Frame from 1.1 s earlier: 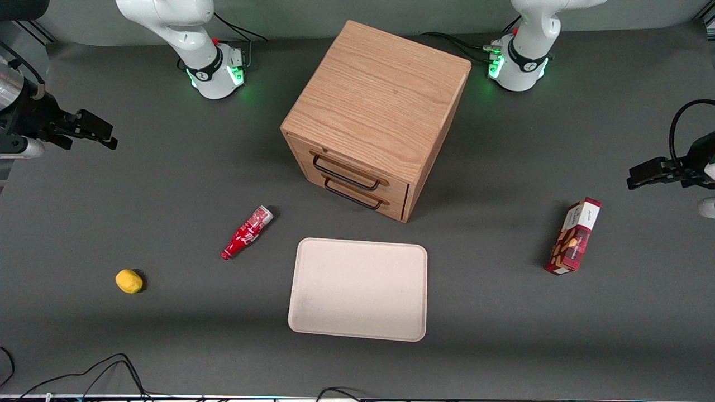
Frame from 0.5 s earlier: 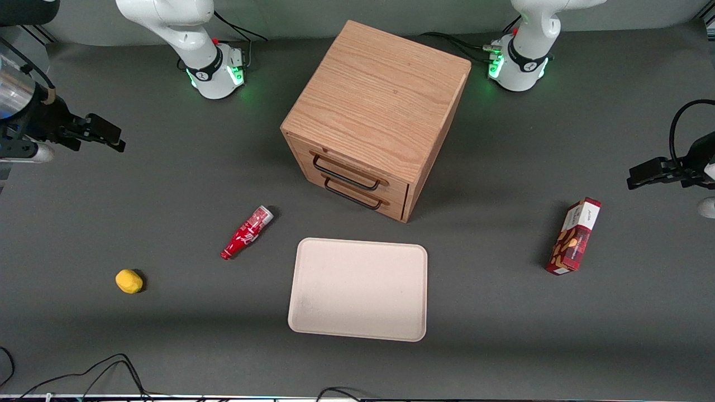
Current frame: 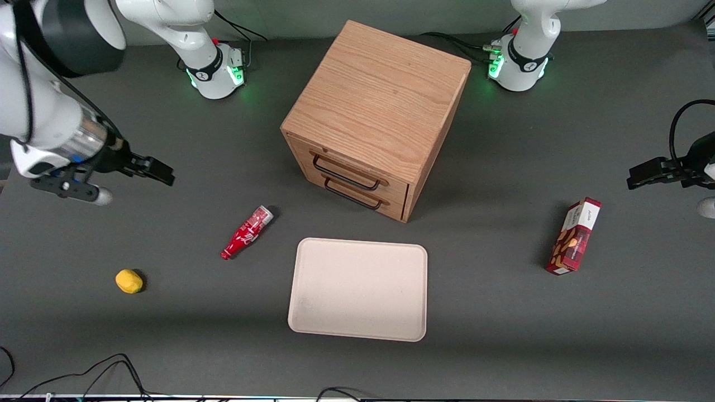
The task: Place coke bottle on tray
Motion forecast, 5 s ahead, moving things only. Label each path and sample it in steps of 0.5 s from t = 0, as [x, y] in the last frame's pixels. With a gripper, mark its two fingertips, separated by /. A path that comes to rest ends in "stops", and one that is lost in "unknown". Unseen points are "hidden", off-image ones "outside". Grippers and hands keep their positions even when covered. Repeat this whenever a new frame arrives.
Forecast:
red coke bottle: [248, 232] [248, 232] [248, 232] [248, 232] [248, 233] [247, 237] [232, 246] [246, 258] [274, 272] [302, 286] [304, 288]
gripper: [135, 173]/[172, 182] [203, 204]/[229, 220] [235, 218]/[256, 236] [242, 220]/[262, 237] [247, 222]/[263, 236] [249, 227]/[260, 237] [230, 235]/[244, 246] [212, 248]/[230, 256] [257, 280]/[276, 282] [296, 275]/[313, 276] [299, 279]/[315, 280]

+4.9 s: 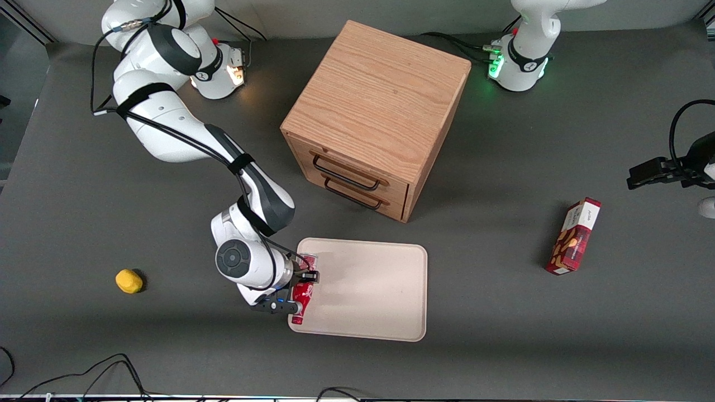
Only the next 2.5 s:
gripper: [298, 279]/[314, 280] [297, 278]/[316, 279] [287, 282]/[316, 284] [211, 271]/[244, 276] [136, 217]/[174, 220] [92, 166]/[131, 165]

